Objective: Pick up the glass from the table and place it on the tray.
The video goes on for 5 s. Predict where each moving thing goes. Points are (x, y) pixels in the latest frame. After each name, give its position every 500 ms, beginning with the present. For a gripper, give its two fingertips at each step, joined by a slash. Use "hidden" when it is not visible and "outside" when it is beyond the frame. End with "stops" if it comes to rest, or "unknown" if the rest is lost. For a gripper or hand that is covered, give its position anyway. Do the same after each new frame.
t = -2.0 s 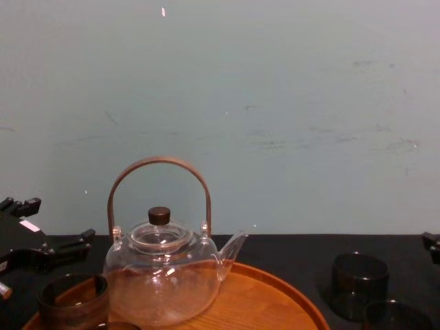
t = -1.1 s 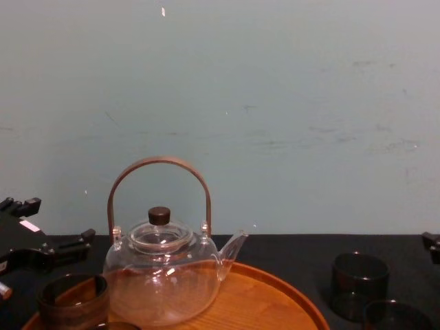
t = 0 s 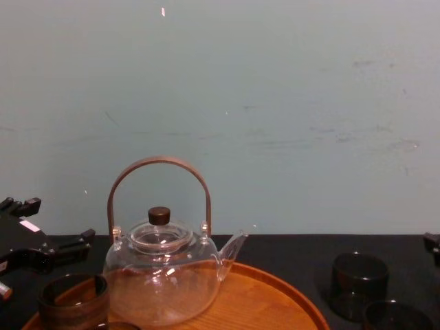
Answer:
right gripper: (426, 240)/(439, 214) (412, 257)/(439, 229) (393, 280)/(439, 249) (386, 299)/(434, 265) (380, 318)/(428, 280) (384, 326)/(434, 299) (389, 329)/(438, 316) (387, 329)/(432, 326) (383, 329)/(421, 325) (376, 329)/(408, 322) (371, 329)/(401, 318)

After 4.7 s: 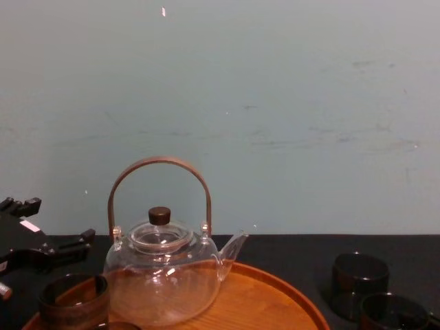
dark tinted glass: (393, 322) (392, 319) (390, 317) (370, 315) (318, 316) (265, 320) (232, 324) (217, 327) (213, 329) stops
right gripper: (373, 329)/(403, 320) (370, 329)/(400, 316) (366, 329)/(397, 311) (345, 329)/(375, 307) (292, 329)/(323, 308) (242, 329)/(272, 315) (211, 329)/(241, 321) (196, 329)/(226, 327) (192, 329)/(223, 329) (189, 329)/(228, 329) (185, 329)/(232, 322)

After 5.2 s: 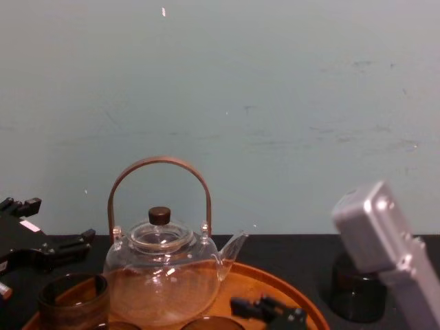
dark tinted glass: (360, 287) (360, 287) (360, 287) (360, 287) (360, 287) (360, 287) (359, 287) (357, 287) (356, 286) (356, 286) (355, 271)
right gripper: (183, 329)/(233, 306) (215, 311)/(266, 258) (309, 285)/(356, 247) (386, 292)/(435, 265) (369, 287)/(418, 265) (353, 286)/(401, 267) (341, 286)/(386, 265) (332, 284)/(374, 264) (329, 283)/(368, 264) (330, 283)/(368, 264) (328, 267)/(367, 248)

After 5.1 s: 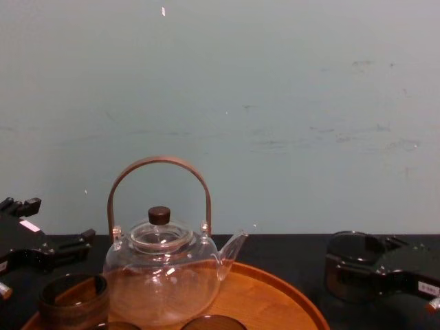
dark tinted glass: (354, 267) (325, 261) (302, 263) (293, 268) (299, 270) (293, 266) (286, 271) (279, 278) (273, 285) (270, 291) (267, 297)
right gripper: (328, 263)/(366, 244) (298, 257)/(338, 234) (276, 261)/(315, 235) (266, 265)/(305, 239) (272, 268)/(311, 242) (265, 264)/(305, 237) (258, 270)/(297, 241) (251, 278)/(290, 249) (245, 285)/(283, 256) (242, 293)/(280, 262) (238, 300)/(277, 267)

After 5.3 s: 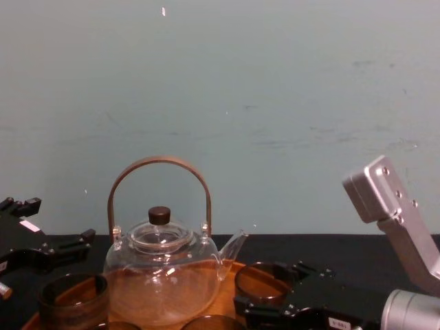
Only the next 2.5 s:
right gripper: (236, 305)/(276, 271) (236, 305)/(278, 267) (251, 275)/(293, 240) (265, 245)/(309, 213) (337, 237)/(383, 211) (388, 246)/(432, 221)

